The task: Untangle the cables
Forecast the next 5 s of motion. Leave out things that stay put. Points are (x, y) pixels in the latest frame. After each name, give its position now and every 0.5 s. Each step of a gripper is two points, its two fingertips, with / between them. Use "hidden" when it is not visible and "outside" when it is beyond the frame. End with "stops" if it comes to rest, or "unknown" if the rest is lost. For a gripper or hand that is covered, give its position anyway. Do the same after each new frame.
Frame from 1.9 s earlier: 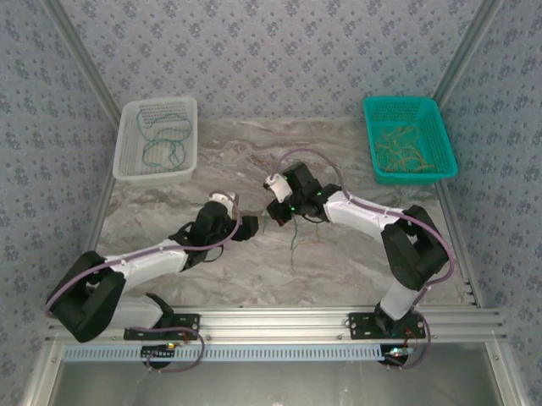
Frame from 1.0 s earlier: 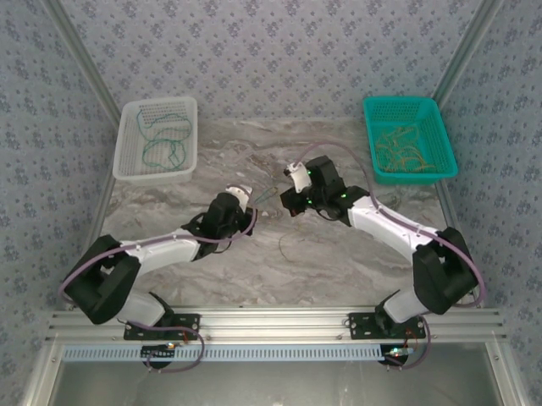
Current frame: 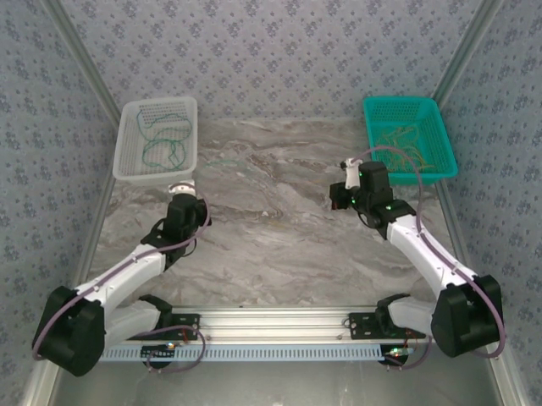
green cable: (224, 172) (191, 185) (174, 165) (160, 151) (157, 147) (161, 151) stops
yellow cable: (339, 200) (339, 200) (330, 230) (332, 231) (335, 229) (335, 229) (338, 221) (354, 179) (369, 137) (383, 106) (392, 118)
robot's left gripper: (199, 201)/(199, 201) (190, 204)/(190, 204) (182, 181)/(182, 181) (145, 139)/(145, 139) (139, 135)/(139, 135) (151, 148)/(152, 148) (159, 148)/(160, 148) (157, 156)/(169, 154) (150, 141)/(183, 133) (185, 190)/(214, 187) (186, 198)/(216, 195)
robot's right gripper: (331, 188)/(332, 188) (333, 190)/(334, 190) (315, 206)/(315, 206) (323, 201)/(324, 201) (334, 199)/(334, 199) (334, 199)/(335, 199) (334, 199)/(335, 199) (333, 198)/(333, 198) (345, 151)/(346, 151) (421, 62)/(422, 63) (433, 106)/(433, 106)

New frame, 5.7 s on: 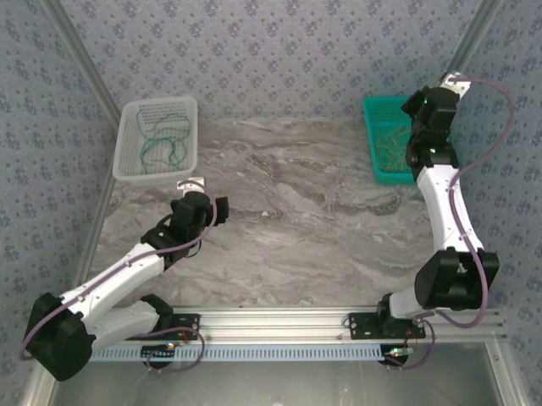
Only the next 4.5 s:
yellow cable: (404, 134) (400, 133) (396, 136) (394, 143) stops
robot's left gripper: (190, 200)/(220, 198) (192, 200)/(222, 198) (193, 202)/(223, 200) (192, 203)/(223, 201) (195, 204)/(225, 202) (194, 199)/(224, 197) (156, 187)/(188, 179) (142, 213)/(173, 207) (148, 206)/(177, 201) (154, 191)/(182, 189)
robot's right gripper: (430, 90)/(431, 90) (441, 44)/(442, 44) (407, 54)/(408, 55) (406, 119)/(406, 120) (393, 138)/(394, 138) (383, 134)/(399, 141) (379, 133)/(409, 142) (366, 200)/(397, 204) (362, 196)/(392, 198) (361, 194)/(389, 195)

